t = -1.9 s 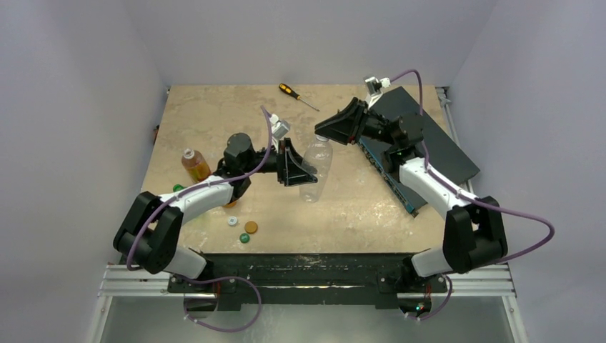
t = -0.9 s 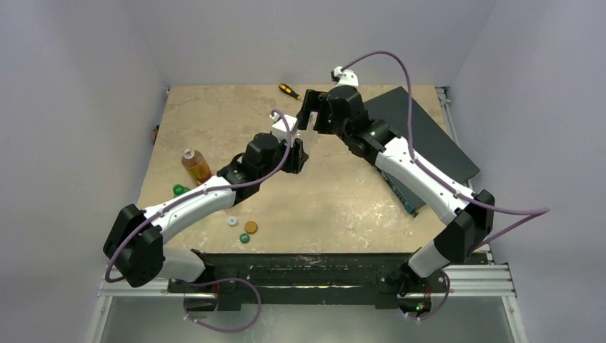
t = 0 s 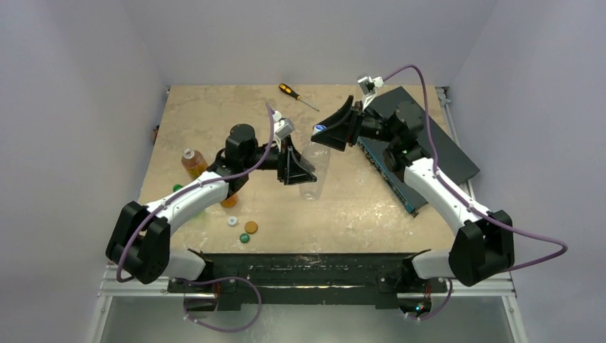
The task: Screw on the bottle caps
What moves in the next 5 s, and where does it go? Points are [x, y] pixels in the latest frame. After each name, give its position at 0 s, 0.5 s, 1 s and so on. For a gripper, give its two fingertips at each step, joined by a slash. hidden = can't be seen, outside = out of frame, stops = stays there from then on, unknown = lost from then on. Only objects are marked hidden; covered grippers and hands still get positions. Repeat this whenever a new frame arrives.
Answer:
clear plastic bottle: [314, 166] [316, 170] [312, 160] [306, 150] [302, 149] [308, 144] [315, 138] [325, 130] [330, 126] stops
robot's left gripper: [314, 170]/[316, 178] [317, 172]/[317, 180] [312, 162]/[316, 169] [300, 155]/[310, 161] [290, 154]/[300, 162] [291, 154]/[301, 162] [283, 149]/[305, 165] [265, 140]/[291, 153] [258, 143]/[286, 156] stops
robot's right gripper: [313, 136]/[314, 127] [315, 133]/[314, 128] [305, 122]/[311, 119] [304, 117]/[314, 117] [302, 126]/[322, 123] [303, 131]/[312, 129] [308, 126]/[318, 125] [323, 114]/[332, 112] [328, 107]/[337, 106] [324, 107]/[340, 106] [323, 108]/[342, 106]

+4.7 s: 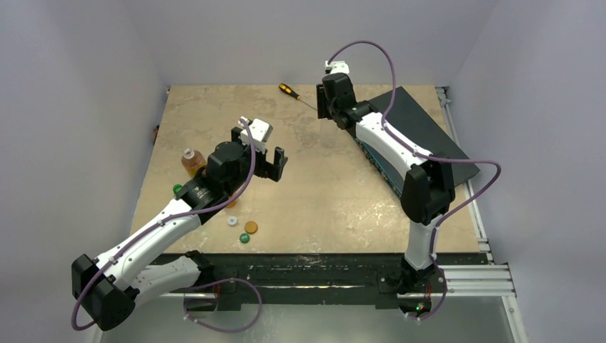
amber bottle with red label: [196, 166] [196, 166] [196, 166] hidden hidden hidden [215, 164] [256, 155] [294, 148] [296, 149] [288, 145]
robot's left gripper: [259, 144]/[286, 157] [258, 144]/[285, 156] [218, 155]/[250, 151] [201, 179]/[230, 168] [176, 161]/[203, 144] [179, 163]/[204, 147] [191, 160]/[207, 150] [231, 107]/[248, 103] [287, 134]/[299, 136] [291, 137]/[300, 140] [286, 135]/[298, 139]
robot's right gripper: [324, 108]/[340, 106] [322, 108]/[343, 106] [320, 105]/[348, 103] [328, 107]/[358, 106] [326, 113]/[355, 111] [326, 114]/[355, 112] [326, 120]/[355, 117] [316, 127]/[342, 117] [301, 161]/[320, 141] [296, 175]/[314, 155] [292, 167]/[304, 158]

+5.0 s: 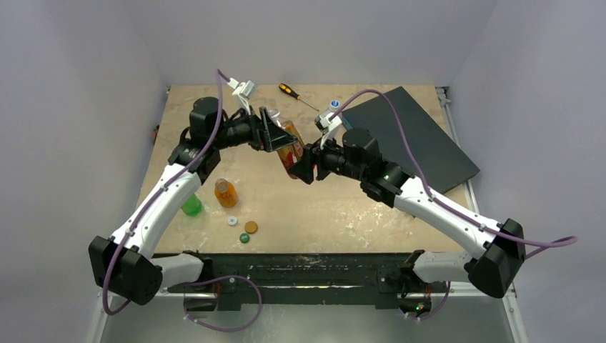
amber bottle with red label: [288, 145] [281, 126] [281, 126] [268, 121] [238, 111] [231, 109] [229, 107] [239, 114] [253, 124] [267, 134] [276, 155]
white cap: [232, 221] [232, 221] [232, 221] [232, 221] [232, 221] hidden hidden hidden hidden hidden [322, 136]
robot's left gripper: [285, 135]/[297, 138] [284, 131]/[296, 137] [284, 130]/[295, 136] [267, 123]/[284, 130] [233, 112]/[255, 117] [225, 111]/[248, 115] [224, 110]/[247, 114] [225, 110]/[248, 114] [230, 112]/[252, 117] [262, 125]/[278, 138] [270, 155]/[280, 173]
robot's right gripper: [291, 167]/[303, 157] [279, 151]/[289, 147] [278, 152]/[286, 147] [282, 166]/[302, 156] [260, 222]/[276, 210] [233, 230]/[244, 218] [227, 225]/[237, 215] [228, 223]/[237, 215] [241, 218]/[247, 213] [291, 174]/[298, 172] [327, 136]/[332, 135]

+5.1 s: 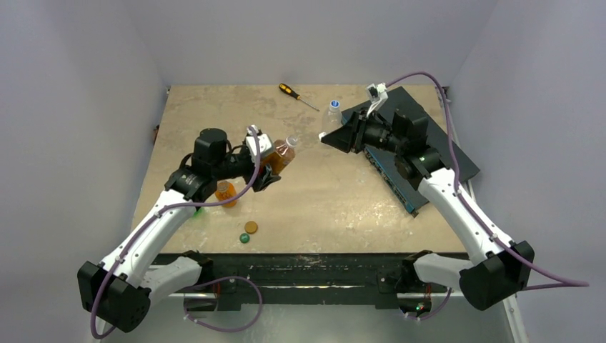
amber bottle with red label: [276, 159] [283, 167] [286, 170] [287, 176] [287, 176] [289, 178] [287, 171] [292, 168] [303, 165] [301, 162] [304, 186]
white cap: [322, 136] [311, 142] [303, 150] [303, 155] [303, 154] [305, 154] [302, 150] [302, 149] hidden [312, 142] [317, 161]
robot's left gripper: [271, 158]/[280, 176] [280, 163]/[286, 184] [284, 166]/[290, 187] [285, 173]/[290, 193] [287, 172]/[292, 191] [289, 175]/[293, 193] [283, 168]/[291, 186] [281, 163]/[294, 179] [288, 158]/[302, 173] [297, 158]/[309, 174] [309, 181]/[310, 199]
robot's right gripper: [323, 138]/[327, 136] [312, 143]/[314, 142] [305, 151]/[306, 149] [305, 158]/[308, 155] [304, 157]/[307, 153] [305, 158]/[309, 153] [300, 152]/[305, 149] [304, 150]/[310, 150] [309, 143]/[318, 145] [309, 132]/[336, 134] [315, 153]/[328, 142]

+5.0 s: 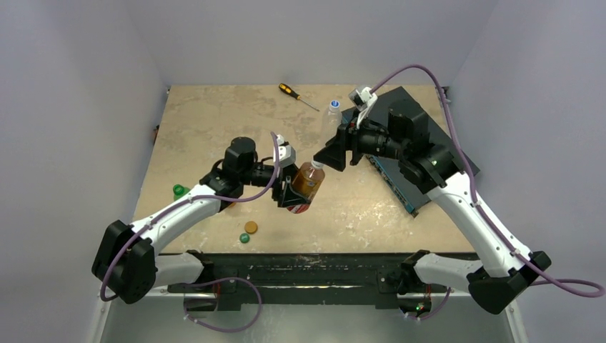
amber bottle with red label: [304, 188] [304, 192] [304, 193] [305, 188] [307, 180] [306, 167] [305, 162] [303, 171] [305, 181] stops
white cap: [317, 163] [316, 165] [316, 165] hidden hidden hidden hidden [311, 142] [312, 150] stops
robot's left gripper: [309, 183]/[310, 200] [309, 190]/[307, 207] [309, 190]/[307, 208] [309, 190]/[307, 207] [310, 175]/[314, 190] [303, 164]/[316, 177] [303, 157]/[315, 172] [309, 172]/[312, 189] [312, 179]/[311, 196] stops
robot's right gripper: [315, 155]/[326, 143] [313, 168]/[319, 157] [312, 169]/[317, 159] [313, 166]/[316, 161] [310, 148]/[316, 144] [305, 137]/[314, 136] [306, 132]/[334, 131] [320, 146]/[333, 135] [315, 152]/[319, 141] [311, 151]/[313, 142] [309, 149]/[310, 144]

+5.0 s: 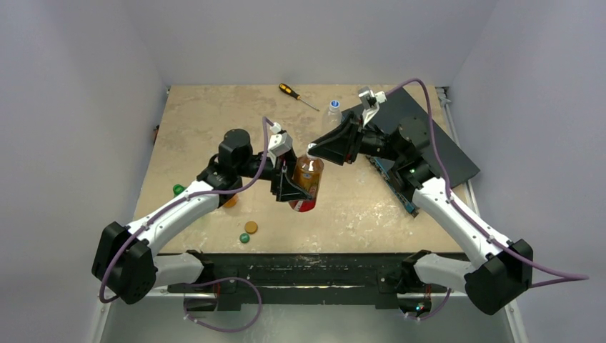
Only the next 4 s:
amber bottle with red label: [306, 180] [304, 173] [302, 167] [298, 161] [297, 160] [297, 159] [299, 161] [301, 166] [303, 178]
white cap: [312, 148] hidden hidden [305, 130] [304, 129] [303, 129] hidden hidden [306, 146]
robot's left gripper: [313, 179]/[312, 196] [312, 175]/[314, 191] [303, 161]/[312, 174] [297, 158]/[308, 172] [295, 157]/[306, 171] [296, 157]/[307, 171] [296, 158]/[307, 172] [303, 165]/[311, 179] [313, 178]/[311, 195]
robot's right gripper: [309, 149]/[310, 144] [304, 145]/[308, 141] [303, 131]/[311, 129] [299, 139]/[321, 134] [308, 130]/[326, 131] [299, 130]/[316, 131] [300, 129]/[309, 129] [300, 133]/[308, 131] [301, 146]/[302, 139]

